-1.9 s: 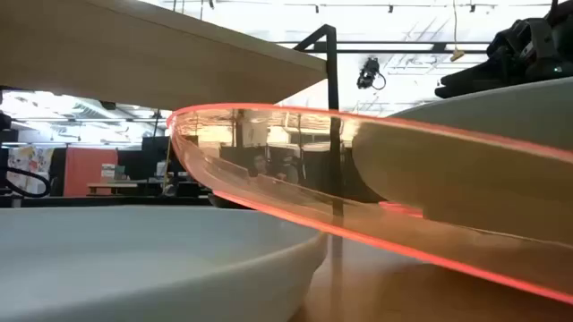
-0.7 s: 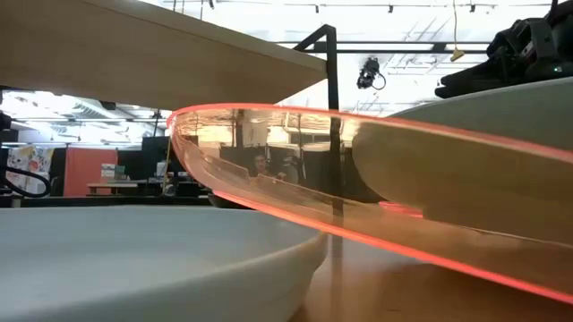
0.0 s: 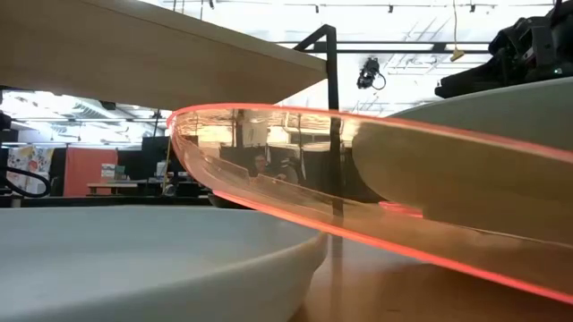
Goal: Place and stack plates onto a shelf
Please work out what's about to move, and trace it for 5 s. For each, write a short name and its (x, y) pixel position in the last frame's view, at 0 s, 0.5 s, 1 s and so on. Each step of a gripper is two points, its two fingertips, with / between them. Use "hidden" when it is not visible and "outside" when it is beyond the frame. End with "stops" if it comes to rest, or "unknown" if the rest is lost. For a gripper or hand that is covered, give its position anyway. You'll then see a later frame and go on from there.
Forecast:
robot's right gripper: (439, 85)/(434, 93) (435, 88)/(432, 96) (434, 77)/(437, 90) (436, 71)/(441, 83) (431, 93)/(443, 100) (412, 116)/(425, 120) (409, 159)/(422, 160) (417, 177)/(429, 175) (424, 188)/(436, 185) (431, 197)/(441, 193) (433, 196)/(439, 194)

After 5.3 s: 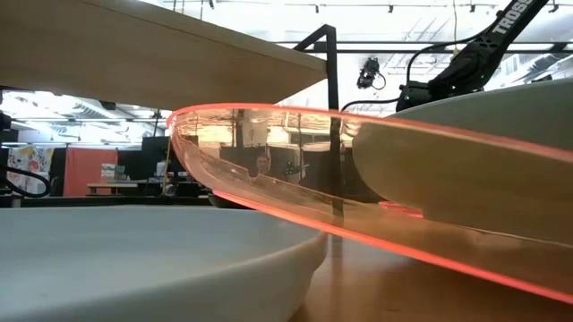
translucent pink plate: hidden hidden hidden hidden hidden (369, 141) (350, 122) (338, 110) (326, 98) (323, 94) (323, 94)
robot's left gripper: (161, 83)/(161, 81) (161, 83)/(161, 81) (161, 83)/(161, 81) (161, 83)/(161, 81) (161, 83)/(161, 81) (161, 82)/(161, 80) (159, 67)/(159, 63) (185, 55)/(186, 51) (233, 47)/(235, 44) (255, 74)/(263, 66) (265, 99)/(274, 91)
robot's right gripper: (434, 195)/(438, 194) (436, 195)/(436, 195) (435, 195)/(435, 195) (434, 195)/(434, 195) (414, 169)/(414, 169) (376, 130)/(376, 130) (354, 112)/(354, 112) (338, 97)/(338, 97) (335, 93)/(335, 93) stops

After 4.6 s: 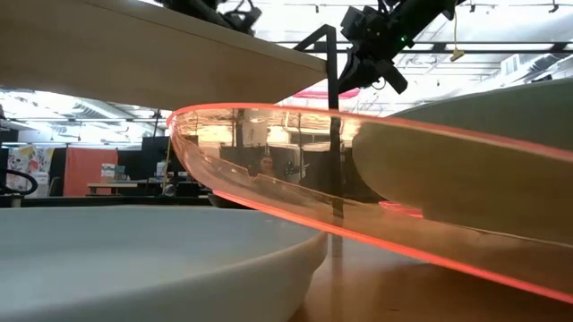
translucent pink plate: (323, 94) (323, 94) (323, 94) (321, 91) (319, 86) (319, 86) (317, 81) (314, 79) (307, 82) (296, 81) (282, 66)
robot's left gripper: (258, 81)/(266, 73) (269, 99)/(278, 91) (280, 91)/(290, 81) (279, 92)/(289, 82) (279, 91)/(287, 84) (282, 89)/(285, 86) (283, 87)/(284, 87) (283, 88)/(283, 87) (279, 90)/(280, 89) (273, 89)/(273, 89) (253, 66)/(254, 66)
robot's right gripper: (334, 92)/(334, 92) (334, 92)/(334, 92) (334, 92)/(334, 92) (329, 85)/(329, 85) (329, 85)/(329, 85) (329, 85)/(329, 85) (327, 83)/(326, 81) (327, 85)/(324, 77) (321, 76)/(318, 67) (323, 69)/(320, 59) (341, 90)/(336, 82)

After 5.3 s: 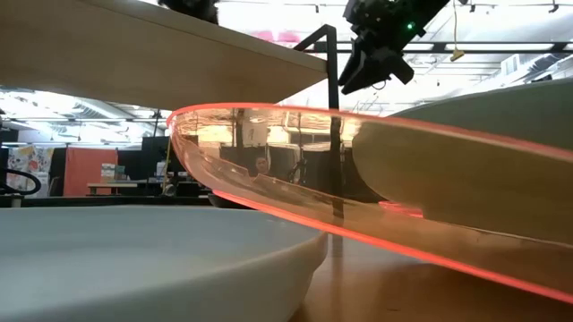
robot's left gripper: (229, 55)/(229, 54) (168, 35)/(169, 35) outside outside outside outside outside outside outside (60, 58)/(51, 48) (138, 71)/(138, 65)
robot's right gripper: (343, 93)/(339, 85) (344, 96)/(341, 89) (346, 102)/(344, 95) (347, 105)/(345, 98) (347, 105)/(345, 98) (347, 105)/(345, 98) (347, 105)/(345, 98) (347, 105)/(345, 98) (347, 105)/(345, 98) (346, 104)/(346, 98) (360, 117)/(365, 113)

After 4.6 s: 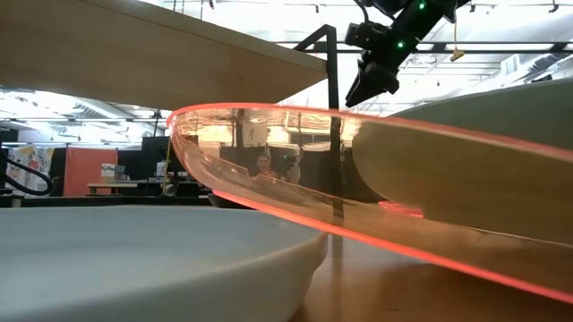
robot's left gripper: (81, 61)/(76, 52) (149, 72)/(150, 67) (164, 80)/(168, 74) stops
robot's right gripper: (347, 106)/(348, 100) (367, 121)/(372, 117) (397, 136)/(404, 135) (423, 145)/(430, 145) (424, 149)/(432, 149) (430, 171)/(436, 169) (433, 194)/(437, 192) (436, 198)/(441, 195) (431, 190)/(437, 187) (433, 194)/(437, 190) (427, 196)/(433, 193)

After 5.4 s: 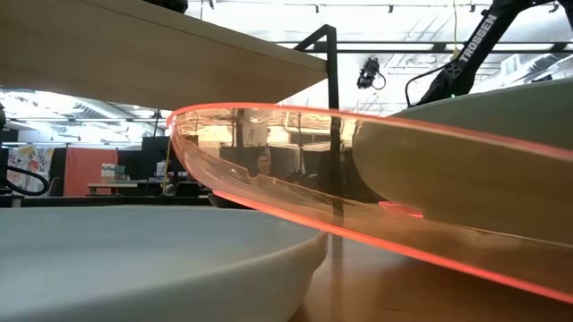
dark gray plate: hidden hidden hidden hidden (380, 172) (366, 149) (333, 109) (291, 60) (274, 26) (275, 4) (259, 2)
robot's left gripper: (165, 81)/(169, 75) (166, 80)/(171, 74) (166, 80)/(171, 74) (169, 79)/(173, 73) (169, 79)/(174, 73) (169, 79)/(174, 73) (169, 79)/(174, 73) (165, 86)/(171, 82) (161, 95)/(170, 92) stops
robot's right gripper: (425, 200)/(430, 199) (427, 200)/(432, 199) (430, 199)/(432, 199) (429, 198)/(429, 198) (411, 176)/(412, 176) (387, 139)/(387, 139) (343, 102)/(343, 102) (308, 78)/(308, 78) (289, 54)/(289, 54) (264, 8)/(264, 9) outside

